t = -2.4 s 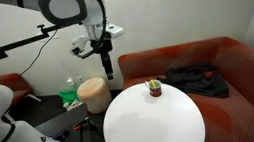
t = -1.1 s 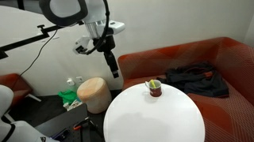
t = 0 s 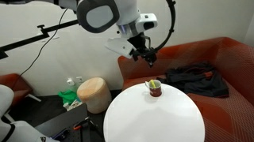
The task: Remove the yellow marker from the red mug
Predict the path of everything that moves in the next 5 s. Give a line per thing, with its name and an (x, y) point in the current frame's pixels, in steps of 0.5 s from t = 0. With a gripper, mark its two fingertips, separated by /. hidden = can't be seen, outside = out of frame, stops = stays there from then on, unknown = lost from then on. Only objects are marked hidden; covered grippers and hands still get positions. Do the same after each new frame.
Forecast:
gripper: (151, 66)/(138, 61) (153, 65)/(138, 60) (149, 61)/(134, 56) (144, 57)/(129, 53) (148, 62)/(133, 62) (148, 64)/(134, 64) (147, 66)/(133, 67) (147, 67)/(135, 70) (148, 67)/(137, 71) (150, 72)/(138, 76) (155, 77)/(144, 81)

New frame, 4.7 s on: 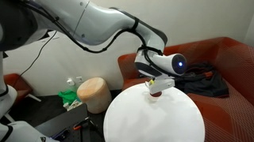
yellow marker: (155, 86) (155, 86) (155, 86) (155, 86) (155, 86) (155, 86) (155, 86) (155, 86) (155, 86) (154, 84) (152, 81)
gripper: (151, 74)/(139, 77) (157, 78)/(146, 82) (157, 79)/(147, 83) (155, 79)/(149, 83) (155, 80)/(148, 84) (156, 80)/(149, 84) (156, 80)/(150, 83) (156, 81)/(151, 84) (154, 82)/(152, 84) (154, 81)/(152, 82) (154, 76)/(152, 78)

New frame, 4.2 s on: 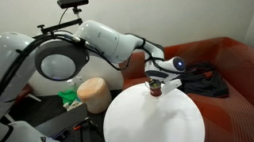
yellow marker: (155, 86) (153, 83) (151, 79) (148, 76) (137, 79) (134, 87) (134, 96) (134, 104) (138, 106) (141, 109) (144, 112)
gripper: (154, 82)/(152, 84) (154, 79)/(152, 80) (153, 74)/(151, 75) (146, 68)/(144, 70) (135, 71)/(133, 72) (132, 80)/(130, 82) (134, 89)/(131, 90) (135, 96)/(132, 97) (142, 95)/(139, 96) (146, 99)/(143, 99) (147, 105)/(144, 105)

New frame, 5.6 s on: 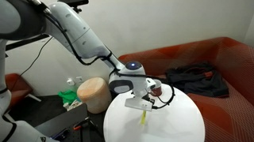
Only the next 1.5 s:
gripper: (147, 109)/(144, 108) (150, 109)/(145, 109) (154, 107)/(142, 105) (150, 98)/(137, 98)

